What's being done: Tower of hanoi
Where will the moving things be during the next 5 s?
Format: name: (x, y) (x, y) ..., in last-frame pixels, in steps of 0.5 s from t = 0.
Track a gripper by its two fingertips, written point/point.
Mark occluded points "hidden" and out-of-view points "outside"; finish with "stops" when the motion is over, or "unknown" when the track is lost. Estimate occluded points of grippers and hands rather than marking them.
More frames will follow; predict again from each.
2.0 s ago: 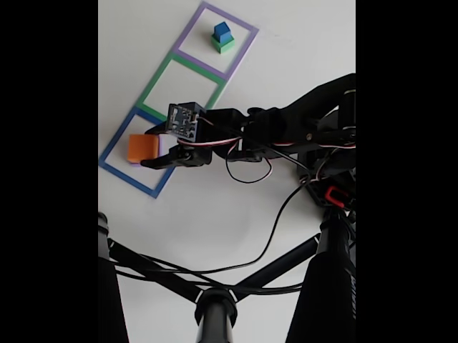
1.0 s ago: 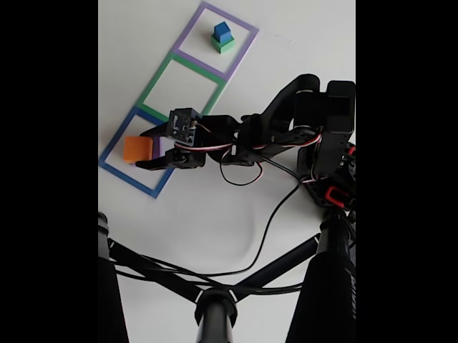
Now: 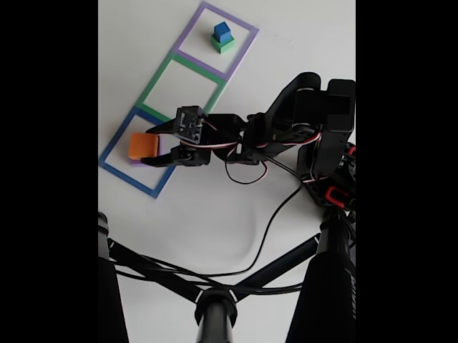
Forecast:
black robot gripper: (146, 131)/(141, 161) (141, 126)/(135, 163) (135, 121)/(130, 165) (157, 65)/(152, 78) (247, 16)/(240, 25) (271, 12)/(259, 22) (251, 30)/(225, 40) (248, 26)/(218, 42) (244, 21)/(210, 44) (237, 18)/(205, 39) (229, 20)/(204, 37)

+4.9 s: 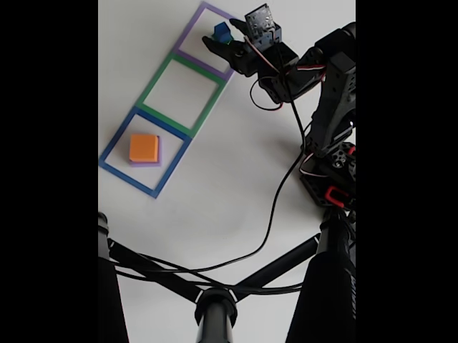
small blue cube: (223, 32) (223, 32) (225, 31) (218, 23) (204, 15) (196, 36) (189, 58) (188, 81) (187, 87) stops
black robot gripper: (230, 20)/(203, 39) (227, 20)/(209, 31) (228, 21)/(214, 30) (220, 14)/(207, 24) (207, 7)/(195, 19) (198, 28)/(186, 42) (191, 49)/(179, 65) (188, 71)/(178, 86) (187, 77)/(178, 91) (190, 73)/(181, 85) (198, 56)/(190, 66)

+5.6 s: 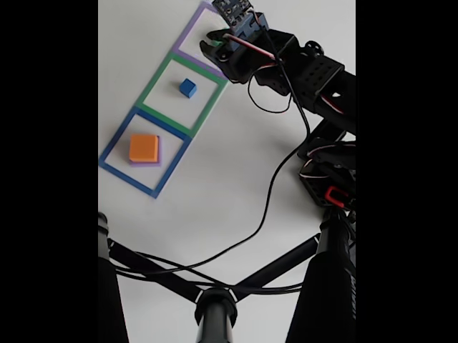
black robot gripper: (207, 35)/(200, 43) (226, 34)/(213, 40) (245, 34)/(225, 38) (264, 33)/(237, 35) (260, 29)/(224, 51) (255, 32)/(220, 54) (248, 32)/(213, 56) (240, 36)/(208, 57) (238, 34)/(211, 52) (236, 32)/(214, 46) (235, 28)/(217, 39)

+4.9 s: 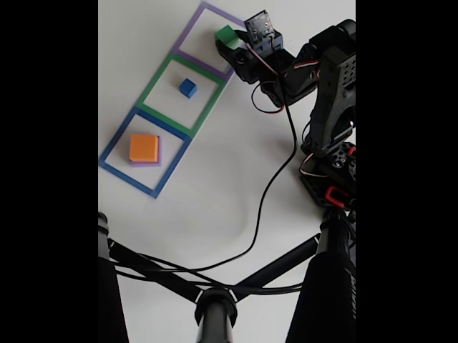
green cube: (226, 38) (229, 21) (229, 23) (217, 58) (192, 100) (171, 129) (154, 129) (143, 142) (141, 143) stops
black robot gripper: (235, 31)/(216, 41) (237, 15)/(219, 28) (237, 15)/(219, 33) (224, 46)/(208, 70) (196, 86)/(185, 113) (172, 114)/(165, 141) (155, 116)/(148, 142) (143, 129)/(139, 154) (141, 131)/(136, 155) (140, 131)/(135, 156) (139, 129)/(135, 163)

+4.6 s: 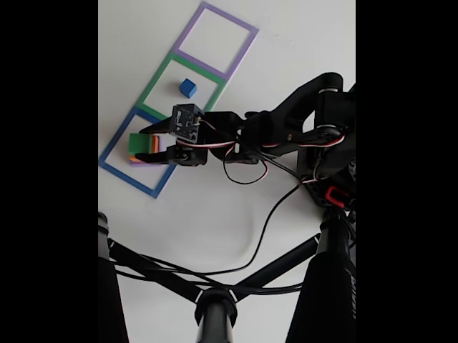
black robot gripper: (140, 131)/(135, 156) (139, 129)/(135, 165) (124, 109)/(118, 141) (174, 75)/(171, 86) (215, 58)/(209, 72) (215, 62)/(197, 91) (215, 74)/(193, 108) (208, 71)/(185, 107) (202, 70)/(180, 106) (198, 71)/(177, 104) (195, 72)/(176, 100)

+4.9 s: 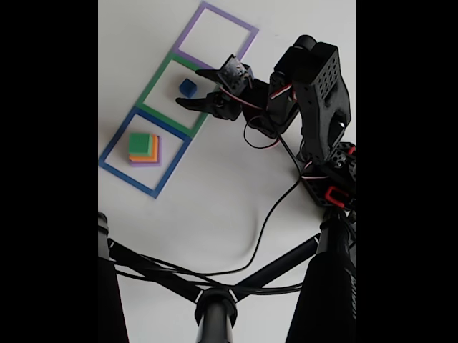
small blue cube: (188, 88) (188, 88) (189, 86) (188, 84) (182, 67) (190, 56) (195, 84) (173, 112) (149, 132) (137, 138) (136, 136)
black robot gripper: (195, 71)/(176, 100) (193, 76)/(177, 98) (191, 77)/(181, 92) (190, 76)/(180, 90) (184, 59)/(173, 74) (195, 46)/(182, 67) (195, 70)/(187, 98) (172, 100)/(166, 125) (148, 121)/(144, 143) (136, 128)/(132, 148) (134, 126)/(130, 146)

